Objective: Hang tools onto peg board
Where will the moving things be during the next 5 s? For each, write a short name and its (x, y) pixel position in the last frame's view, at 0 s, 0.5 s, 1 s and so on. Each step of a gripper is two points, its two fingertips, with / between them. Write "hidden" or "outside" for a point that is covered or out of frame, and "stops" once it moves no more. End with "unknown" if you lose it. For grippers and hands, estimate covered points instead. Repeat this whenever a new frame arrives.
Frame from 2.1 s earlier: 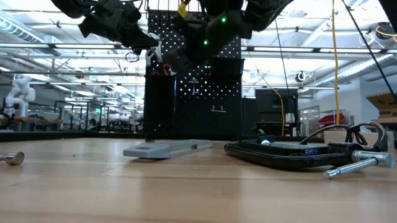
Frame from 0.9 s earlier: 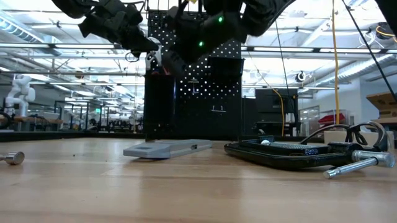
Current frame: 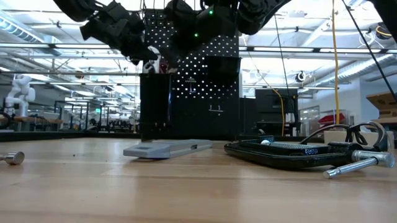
silver pliers: (151, 68) (154, 74) (159, 75) (162, 75) stops
chrome ratchet wrench: (10, 159) (10, 159) (10, 159) (10, 159) (10, 159) (10, 159) (10, 159) (10, 159) (10, 158) (12, 158) (43, 118)
robot's left gripper: (156, 59)/(156, 59) (157, 69)/(157, 66) (146, 50)/(146, 47) (139, 27)/(138, 19) (120, 29)/(111, 15) (72, 33)/(55, 12) outside outside outside outside (42, 134)/(42, 134)
robot's right gripper: (171, 49)/(171, 49) (167, 47)/(167, 47) (175, 40)/(175, 40) (214, 36)/(214, 36) (242, 54)/(242, 54) (223, 26)/(223, 26) (229, 23)/(229, 23) (229, 25)/(229, 25) (232, 30)/(232, 30) stops

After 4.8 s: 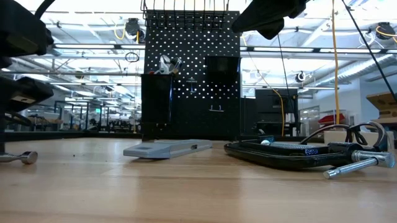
chrome ratchet wrench: (15, 158) (86, 59) (114, 45) (130, 53) (132, 48) (136, 51) (142, 58) (146, 64) (148, 71) (151, 85) (151, 85)
robot's left gripper: outside (107, 47)/(107, 47) (135, 27)/(135, 27) (138, 46)/(138, 46) (134, 36)/(134, 36) (136, 39)/(136, 39) (143, 45)/(143, 45) (148, 52)/(148, 52) (148, 55)/(150, 52) (150, 44)/(152, 40) (172, 41)/(174, 38)
robot's right gripper: (233, 29)/(233, 29) (233, 31)/(233, 31) (239, 39)/(239, 39) (250, 54)/(250, 54) (244, 55)/(244, 55) (240, 52)/(240, 52) (240, 52)/(240, 52) (239, 52)/(239, 52) (240, 52)/(240, 52) (246, 58)/(246, 58) (242, 59)/(242, 59)

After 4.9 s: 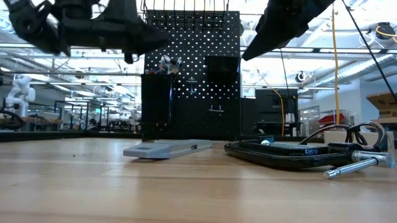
red-handled cutters: (166, 71) (166, 71) (166, 71) (165, 71) (158, 72) (154, 73) stops
robot's left gripper: (167, 40)/(169, 36) (185, 54)/(190, 54) (190, 62)/(191, 62) (186, 65)/(186, 65) (166, 57)/(166, 57) (157, 44)/(157, 44) outside outside outside outside outside
robot's right gripper: (243, 59)/(243, 59) (240, 59)/(240, 59) (242, 61)/(242, 61) (242, 61)/(242, 61) (244, 60)/(244, 60) (244, 60)/(244, 60) (244, 60)/(244, 60) (243, 59)/(243, 59) (242, 58)/(242, 58) (237, 52)/(237, 52) (237, 52)/(237, 52)

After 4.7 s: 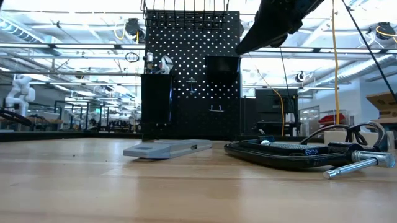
red T-handle hex key: hidden hidden hidden hidden hidden hidden hidden (82, 35) (100, 40) (110, 42) (141, 45)
robot's left gripper: outside outside outside outside outside outside (44, 20)/(44, 20) (103, 43)/(103, 43) (114, 47)/(114, 47) (118, 49)/(118, 49) (122, 48)/(119, 40)
robot's right gripper: (236, 52)/(236, 52) (237, 52)/(237, 52) (236, 52)/(236, 52) (237, 53)/(237, 53) (237, 53)/(237, 53) (237, 52)/(237, 52) outside (184, 14)/(181, 17) (164, 54)/(163, 51) (164, 54)/(164, 54) (185, 81)/(185, 81)

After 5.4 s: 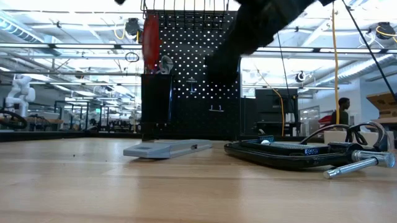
red T-handle hex key: (166, 48) (205, 9) (209, 4) (201, 12) (205, 18) (204, 19) (204, 20) (204, 23) (204, 25) stops
robot's left gripper: outside outside (161, 4)/outside (202, 20)/(203, 15) (199, 20)/(201, 14) (203, 27)/(205, 22) (204, 25)/(206, 20) (203, 28)/(204, 23) (203, 28)/(204, 25) stops
robot's right gripper: (210, 61)/(210, 61) (227, 25)/(227, 25) (224, 18)/(224, 18) (212, 35)/(212, 35) (217, 41)/(217, 41) (217, 42)/(217, 42) (218, 45)/(218, 45) (218, 46)/(218, 46) (218, 49)/(218, 49) (218, 49)/(218, 49) (215, 47)/(220, 49)

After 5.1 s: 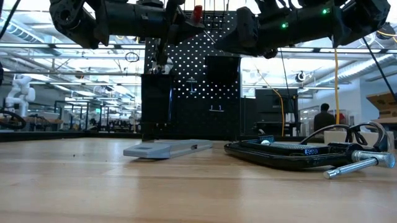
red T-handle hex key: (203, 27) (214, 28) (198, 26) (182, 29) (184, 35) (193, 43) (192, 45) (192, 51) (192, 60) (193, 64) (196, 66)
robot's left gripper: (204, 26)/(204, 26) (213, 27)/(213, 27) (196, 27)/(196, 27) (179, 30)/(179, 30) (182, 36)/(182, 36) (190, 42)/(190, 42) (188, 43)/(188, 43) (189, 47)/(189, 47) (189, 61)/(189, 61) (193, 65)/(193, 65) (197, 66)/(197, 66)
robot's right gripper: (215, 46)/(220, 48) (242, 39)/(247, 38) (270, 49)/(274, 49) (278, 42)/(278, 49) (297, 34)/(296, 39) (307, 36)/(305, 40) (314, 48)/(312, 53) stops

